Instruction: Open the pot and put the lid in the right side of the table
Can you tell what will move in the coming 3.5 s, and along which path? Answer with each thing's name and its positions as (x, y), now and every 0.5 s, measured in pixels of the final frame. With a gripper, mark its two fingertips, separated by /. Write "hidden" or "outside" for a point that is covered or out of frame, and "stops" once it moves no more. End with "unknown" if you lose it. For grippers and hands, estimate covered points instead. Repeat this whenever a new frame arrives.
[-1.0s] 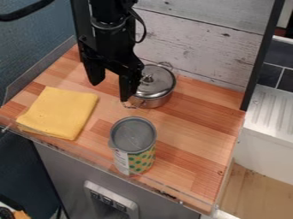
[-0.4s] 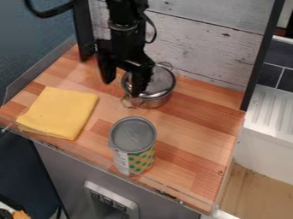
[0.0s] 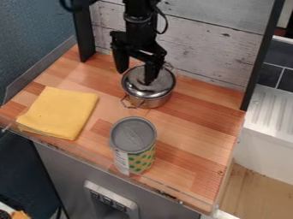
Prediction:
steel pot lid: (149, 81) (148, 81) (147, 85) (172, 90) (188, 124) (187, 133) (184, 136) (181, 138)
steel pot: (149, 86) (149, 86) (147, 89) (147, 93) stops
black robot gripper: (122, 73)/(148, 84) (140, 76)/(154, 82) (142, 80)/(152, 84) (168, 86)/(178, 90) (184, 121)/(193, 125) (183, 127)/(194, 133) (173, 113)/(194, 126) (165, 101)/(195, 121)

